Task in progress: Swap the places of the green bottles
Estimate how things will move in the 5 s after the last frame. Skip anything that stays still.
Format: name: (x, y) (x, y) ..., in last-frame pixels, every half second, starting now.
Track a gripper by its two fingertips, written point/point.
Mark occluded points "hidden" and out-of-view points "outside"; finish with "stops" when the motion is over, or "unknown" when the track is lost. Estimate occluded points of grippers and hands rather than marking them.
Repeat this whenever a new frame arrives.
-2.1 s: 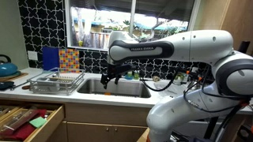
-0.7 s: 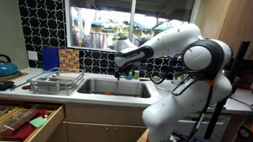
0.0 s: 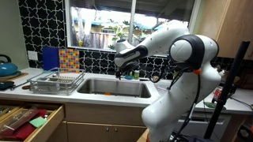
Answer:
gripper: (129, 75)/(120, 79) (133, 77)/(125, 80) (132, 75)/(125, 78) (137, 75)/(130, 78) (137, 75)/(130, 78) (137, 74)/(131, 77) (139, 70)/(132, 73) (140, 68)/(133, 71) (139, 67)/(133, 69) (139, 66)/(132, 67) (137, 67)/(130, 67)

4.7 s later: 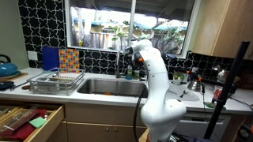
green bottle with white cap: (130, 72) (130, 72) (130, 72) (130, 72) (130, 72) (131, 70) (133, 64) hidden hidden hidden hidden
gripper: (138, 66)/(131, 67) (136, 67)/(129, 67) (135, 67)/(129, 68) (134, 67)/(128, 67) (133, 68)/(129, 68) (134, 64)/(129, 64) (136, 58)/(131, 58) (137, 55)/(132, 54) (143, 54)/(138, 54) (150, 57)/(145, 57) (149, 64)/(144, 64)

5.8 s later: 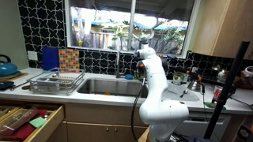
green soap bottle with dark top: (136, 74) (136, 74) (136, 74) (136, 74) (136, 74) (136, 74) (136, 73) (135, 71) (134, 70) (131, 70) (129, 72)
gripper: (147, 67)/(143, 66) (147, 69)/(143, 68) (148, 66)/(142, 65) (146, 64)/(139, 63) (142, 66)/(136, 65) (140, 68)/(136, 67) (139, 68)/(137, 67) (138, 67)/(137, 67) (138, 61)/(137, 61) (135, 62)/(134, 62) (132, 65)/(131, 65)

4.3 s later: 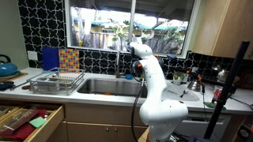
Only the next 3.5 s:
green soap bottle with dark top: (132, 69) (130, 71) stops
gripper: (136, 61)/(135, 61) (132, 64)/(131, 64) (133, 65)/(130, 65) (140, 60)/(133, 60) (146, 58)/(138, 59) (145, 55)/(137, 55) (143, 52)/(135, 52) (143, 53)/(135, 53)

